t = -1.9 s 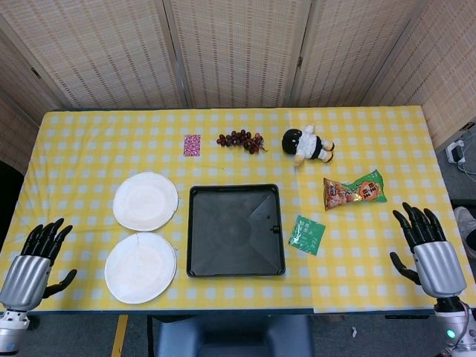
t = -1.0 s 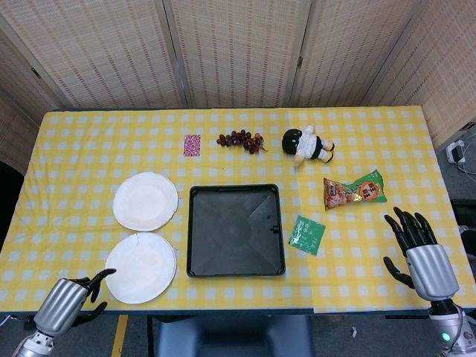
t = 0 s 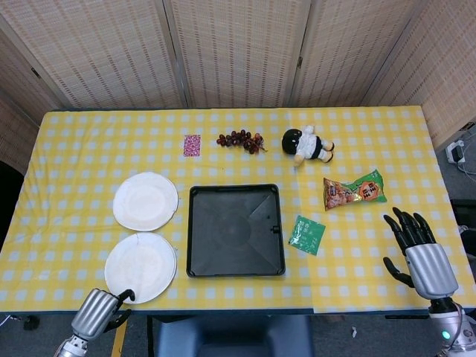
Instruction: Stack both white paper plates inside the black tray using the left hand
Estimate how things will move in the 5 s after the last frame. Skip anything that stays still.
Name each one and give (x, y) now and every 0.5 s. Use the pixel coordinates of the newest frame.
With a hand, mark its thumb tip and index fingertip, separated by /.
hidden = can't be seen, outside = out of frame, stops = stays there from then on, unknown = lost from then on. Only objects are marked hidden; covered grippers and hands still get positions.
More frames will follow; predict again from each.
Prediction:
white paper plate with cracked rim: (141, 268) (141, 268) (141, 265) (143, 261) (131, 248) (119, 231) (145, 235) (187, 236) (213, 230) (229, 226) (238, 228)
white paper plate: (146, 201) (146, 201) (146, 201) (146, 201) (145, 198) (144, 190) (150, 194) stops
left robot hand: (129, 311)/(133, 299) (132, 305)/(135, 293) (132, 300)/(135, 289) (132, 295)/(134, 287) (112, 273)/(113, 267) (99, 261)/(100, 255) (121, 267)/(123, 260) (163, 262)/(166, 256) (190, 254)/(196, 245) (206, 249)/(213, 239) (216, 252)/(226, 230)
right robot hand: (385, 258)/(385, 216) (386, 258)/(386, 215) (388, 259)/(388, 216) (387, 259)/(386, 216) (384, 261)/(383, 218) (381, 264)/(379, 221) (382, 266)/(379, 222) (383, 265)/(381, 222) (388, 262)/(388, 218) (395, 259)/(396, 215) (399, 259)/(401, 214)

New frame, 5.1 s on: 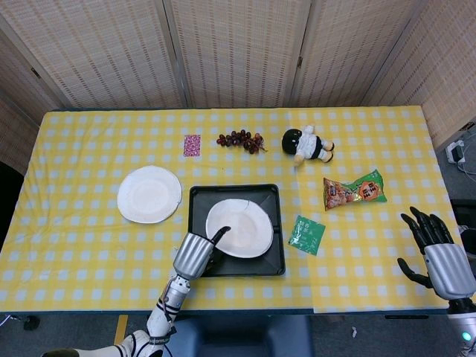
white paper plate: (150, 194) (150, 194) (150, 194) (150, 194) (150, 194) (150, 194) (155, 189) (164, 193) (197, 213) (223, 228) (234, 230)
left robot hand: (218, 253)/(229, 228) (194, 251)/(206, 227) (157, 238)/(161, 221) (141, 230)/(143, 216) (141, 225)/(143, 212) (145, 223)/(147, 212) (149, 222)/(149, 210) (156, 229)/(155, 220) (182, 250)/(184, 240) (206, 261)/(213, 250) (219, 262)/(226, 250)
right robot hand: (399, 259)/(402, 214) (397, 261)/(399, 216) (393, 263)/(393, 219) (392, 262)/(391, 218) (393, 260)/(393, 216) (395, 260)/(396, 216) (394, 261)/(394, 217) (390, 264)/(389, 220) (386, 269)/(384, 224) (389, 272)/(386, 227) (390, 272)/(388, 227)

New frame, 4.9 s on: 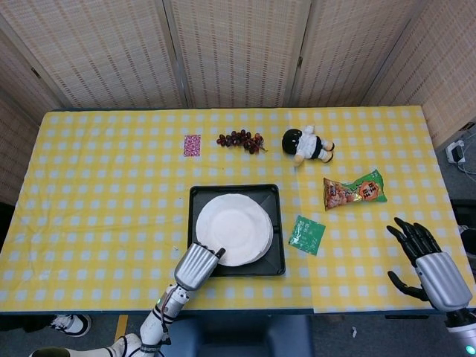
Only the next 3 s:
white paper plate: (233, 230) (241, 233) (241, 231) (243, 236) stops
left robot hand: (217, 262)/(224, 250) (226, 264)/(233, 252) (226, 262)/(234, 249) (227, 265)/(241, 244) (211, 257)/(225, 231) (163, 251)/(170, 218) (109, 251)/(109, 212)

